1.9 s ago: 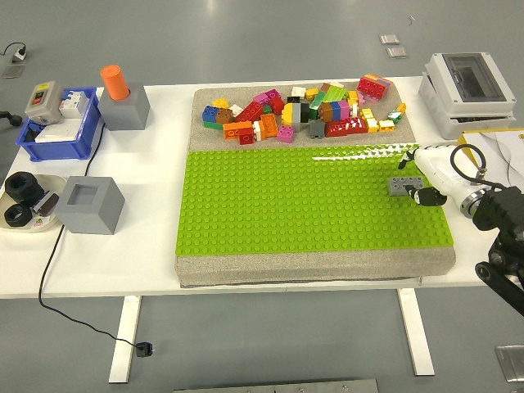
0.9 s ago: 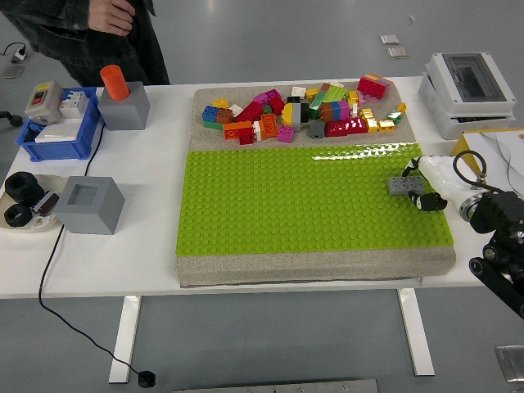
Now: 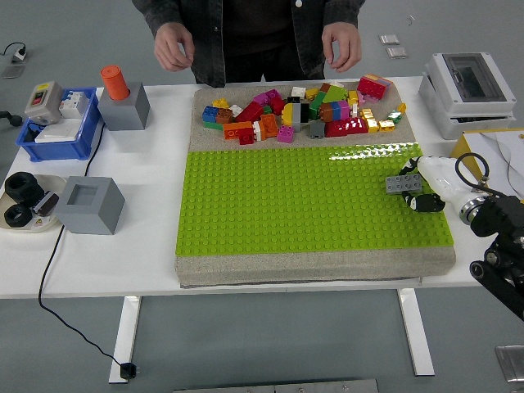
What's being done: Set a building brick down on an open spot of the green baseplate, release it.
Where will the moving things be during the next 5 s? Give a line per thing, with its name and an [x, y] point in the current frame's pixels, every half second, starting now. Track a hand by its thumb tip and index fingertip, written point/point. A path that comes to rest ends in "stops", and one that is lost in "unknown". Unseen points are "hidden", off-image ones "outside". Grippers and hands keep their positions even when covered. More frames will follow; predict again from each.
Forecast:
gray 2x4 building brick: [404, 183] [404, 179] [352, 169] [296, 183] [308, 184] [317, 187] stops
dark green 2x4 building brick: [318, 102] [318, 102] [326, 53] [311, 16] [305, 14] [334, 29] [405, 96] [413, 172] [414, 190] stops
lime green brick stack: [333, 94] [335, 94] [318, 73] [291, 26] [275, 30] [239, 42] [243, 32] [242, 19] [293, 56] [313, 94] [314, 101]
black power plug on cord: [128, 371] [137, 386] [151, 355] [134, 365] [133, 382] [149, 363] [139, 362] [135, 380] [149, 362] [137, 365] [138, 372]
white and black robot hand: [404, 193]/[400, 175] [403, 189]/[400, 171] [352, 179]/[349, 161] [296, 193]/[293, 174] [308, 193]/[305, 175] [317, 196]/[314, 178] stops
human hand on the left: [191, 61]/[188, 66] [225, 32]/[221, 34] [264, 29]/[259, 43] [296, 20]/[292, 42] [281, 27]/[277, 46] [241, 43]/[237, 57] [244, 34]/[242, 49] [242, 21]/[240, 34] [297, 49]/[286, 70] [290, 64]/[280, 83] outside
human hand on the right: [330, 61]/[333, 68] [312, 97]/[327, 102] [329, 44]/[331, 61] [310, 5]/[310, 29] [317, 7]/[307, 26] [338, 22]/[334, 35] [393, 98]/[400, 86] [408, 163]/[415, 171] [420, 101]/[430, 108] [390, 50]/[394, 55] [264, 58]/[268, 64]

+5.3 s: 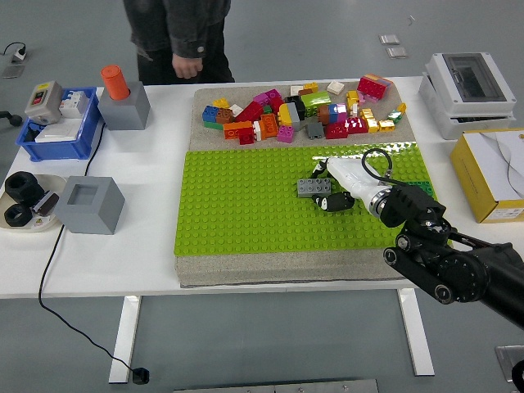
black power plug on cord: [141, 376] [150, 355] [130, 376] [139, 374] [137, 373] [132, 374] [133, 379] [146, 363] [136, 371] [136, 373] [150, 360]
white and black robot hand: [314, 196]/[311, 179] [314, 200]/[311, 179] [314, 195]/[309, 168] [302, 199]/[309, 175] [302, 202]/[311, 181] [306, 204]/[314, 184] [307, 204]/[315, 184] [339, 175]/[351, 157] [409, 170]/[410, 154] [435, 183]/[428, 167] [428, 196]/[420, 179]
human hand on the right: [175, 70]/[180, 77] [16, 87]/[8, 94] outside outside outside outside outside outside outside outside outside

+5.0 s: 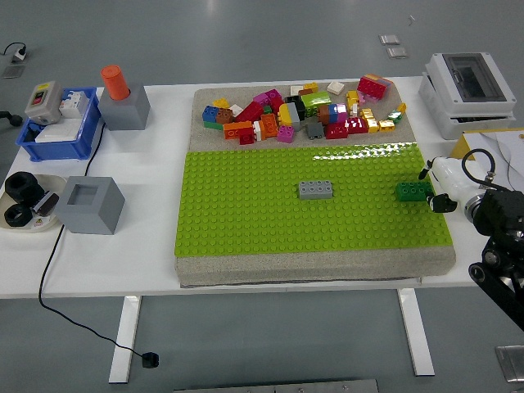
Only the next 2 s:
black power plug on cord: [150, 360] [139, 369] [128, 380] [147, 362] [143, 368]
white and black robot hand: [428, 196]/[420, 179] [423, 199]/[415, 179] [418, 197]/[412, 179] stops

